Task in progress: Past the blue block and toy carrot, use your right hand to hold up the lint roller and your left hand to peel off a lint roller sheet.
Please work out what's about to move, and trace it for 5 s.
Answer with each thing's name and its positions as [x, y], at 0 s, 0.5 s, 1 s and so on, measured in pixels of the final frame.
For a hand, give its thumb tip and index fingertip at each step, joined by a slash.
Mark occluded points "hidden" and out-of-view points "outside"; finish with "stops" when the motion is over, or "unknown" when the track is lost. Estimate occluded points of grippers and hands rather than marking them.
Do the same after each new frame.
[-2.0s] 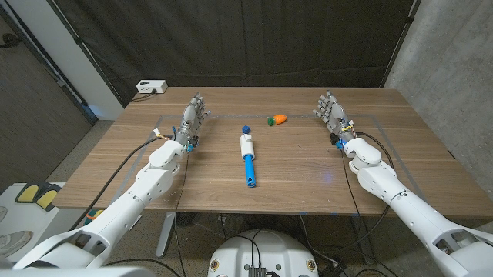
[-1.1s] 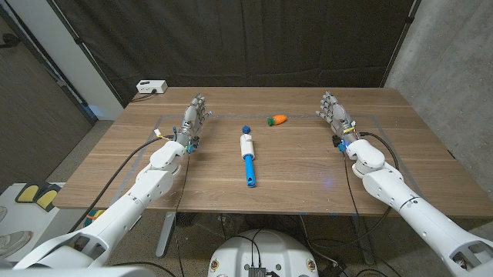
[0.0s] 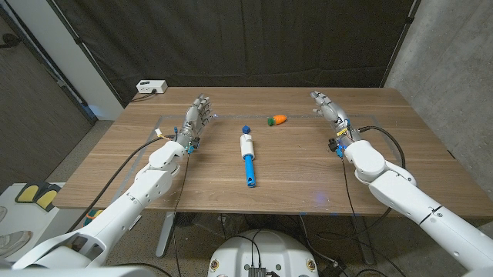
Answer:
left robot hand: [216, 115]/[203, 94] [218, 115]/[204, 94] [220, 115]/[206, 94] [223, 115]/[209, 94] [225, 116]/[211, 94] [226, 116]/[213, 94] [226, 116]/[212, 94] [225, 115]/[211, 94] stops
right robot hand: [313, 111]/[314, 92] [310, 109]/[308, 91] [296, 100]/[302, 92] [289, 105]/[298, 96] [283, 112]/[292, 101] [274, 119]/[285, 106] [265, 126]/[277, 113] [257, 131]/[269, 117] [250, 136]/[264, 122] [246, 140]/[260, 127] [243, 145]/[256, 131]

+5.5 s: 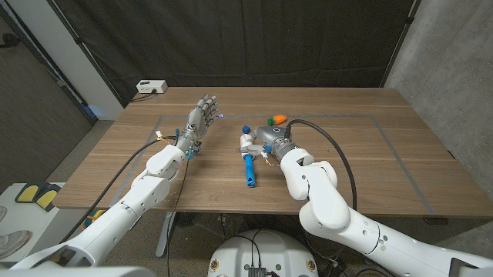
lint roller with blue handle: [248, 158] [248, 158] [248, 158] [248, 158] [248, 158] [248, 158] [251, 157] [246, 156] [248, 153] [252, 150] [256, 147]
white lint roller sheet: [246, 145] [246, 145] [246, 145] [246, 145] [246, 145] [246, 145] [247, 145] [236, 150] [238, 149] [242, 147] [246, 142]
right robot hand: [240, 149]/[253, 135] [240, 154]/[254, 140] [240, 158]/[256, 145] [239, 164]/[256, 151] [239, 169]/[255, 156] [243, 173]/[257, 160] [250, 173]/[257, 161] [256, 168]/[260, 160] [259, 163]/[262, 155] [261, 159]/[265, 151] [265, 155]/[269, 146]

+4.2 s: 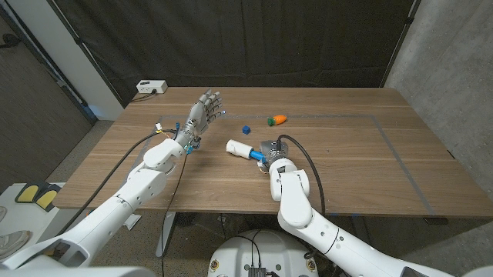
lint roller with blue handle: [249, 152] [253, 149] [258, 145] [263, 142] [265, 134] [271, 127] [275, 121] [277, 116] [279, 111] [277, 108] [275, 107]
white lint roller sheet: [239, 149] [243, 145] [248, 140] [253, 135] [257, 127] [264, 117] [269, 109] [271, 102] [274, 96] [272, 93] [269, 92]
left robot hand: [225, 112]/[210, 90] [225, 112]/[211, 90] [226, 112]/[212, 90] [226, 112]/[213, 90] [226, 112]/[213, 90] [226, 111]/[213, 89] [228, 107]/[218, 88] [231, 100]/[225, 88] [235, 94]/[233, 88] [244, 91]/[243, 86] [251, 93]/[252, 86]
right robot hand: [260, 161]/[263, 153] [263, 157]/[267, 149] [266, 154]/[270, 144] [269, 150]/[274, 140] [269, 146]/[276, 137] [274, 141]/[276, 134] [277, 135]/[275, 131] [278, 128]/[275, 129] [279, 121]/[274, 127] [277, 119]/[272, 126] [275, 118]/[270, 125]

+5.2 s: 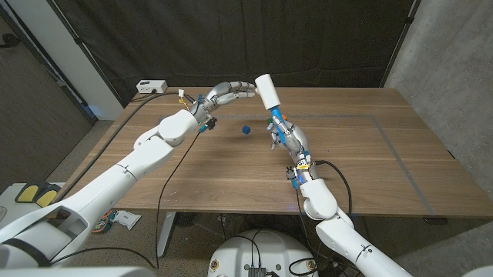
lint roller with blue handle: [273, 106] [272, 105] [271, 104] [270, 103] [270, 102] [271, 100] [273, 100] [275, 98] [277, 97] [280, 96] [283, 94]
white lint roller sheet: [267, 92] [265, 90] [266, 89] [265, 88] [265, 87] [266, 86] [268, 84] [270, 83] [272, 81] [275, 80] [276, 78]
left robot hand: [254, 95]/[256, 86] [258, 97]/[258, 87] [258, 93]/[258, 88] [255, 86]/[256, 83] [256, 86]/[256, 83] [257, 87]/[258, 84] [259, 87]/[259, 84] [260, 86]/[260, 83] [261, 86]/[260, 83] [260, 86]/[259, 84] [257, 87]/[256, 85]
right robot hand: [274, 118]/[269, 125] [272, 116]/[268, 124] [271, 115]/[266, 123] [269, 115]/[265, 123] [269, 114]/[265, 122] [271, 113]/[266, 121] [273, 112]/[267, 120] [275, 111]/[269, 120] [278, 110]/[270, 119] [281, 108]/[273, 117] [284, 105]/[275, 114]

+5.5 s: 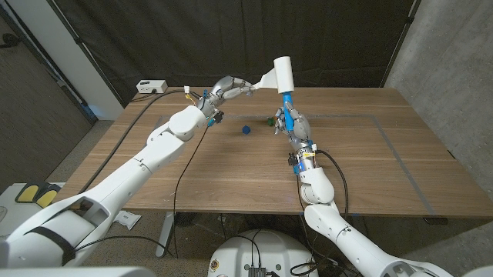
lint roller with blue handle: [287, 92] [290, 90] [297, 88] [302, 86] [307, 84] [310, 83] [311, 82] [311, 81] [309, 80] [307, 79] [304, 79]
white lint roller sheet: [278, 77] [280, 76] [281, 77] [281, 77] [280, 78] [277, 79] [274, 81] [270, 83] [264, 86] [257, 88] [249, 89]
left robot hand: [253, 88]/[253, 85] [251, 88]/[250, 85] [248, 89]/[247, 86] [245, 89]/[245, 86] [243, 89]/[242, 86] [240, 88]/[239, 86] [236, 89]/[236, 86] [230, 90]/[230, 88] [222, 92]/[221, 90] [214, 95]/[215, 93] [207, 97]/[208, 96]
right robot hand: [287, 103]/[278, 112] [290, 102]/[281, 110] [297, 99]/[288, 108] [302, 97]/[293, 106] [307, 96]/[297, 104] [309, 94]/[299, 102] [310, 94]/[300, 102] [309, 93]/[300, 101] [307, 93]/[298, 100] [304, 92]/[295, 100] [301, 92]/[293, 99]

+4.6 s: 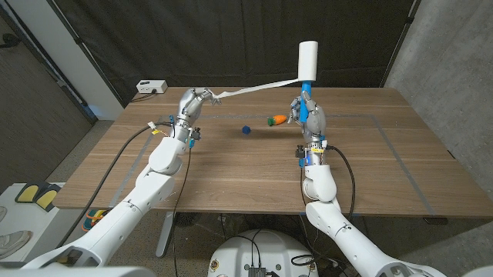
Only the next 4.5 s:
lint roller with blue handle: [307, 79] [303, 79] [300, 79] [296, 78] [292, 77] [288, 77] [285, 78] [283, 78] [283, 80] [295, 87]
white lint roller sheet: [255, 88] [247, 89] [239, 89] [230, 91] [226, 93] [222, 95] [214, 98] [193, 111] [202, 121] [202, 121]
left robot hand: [213, 95]/[213, 94] [206, 98]/[207, 96] [192, 99]/[193, 97] [180, 100]/[180, 98] [177, 101]/[176, 99] [176, 102]/[174, 99] [172, 105]/[169, 102] [174, 96]/[148, 89] [183, 97]/[159, 88] [190, 96]/[176, 85]
right robot hand: [303, 92]/[295, 100] [300, 92]/[293, 99] [297, 92]/[289, 99] [293, 90]/[285, 98] [289, 89]/[281, 97] [284, 88]/[277, 97] [281, 88]/[274, 98] [279, 88]/[272, 98] [279, 91]/[273, 100] [290, 96]/[286, 107]

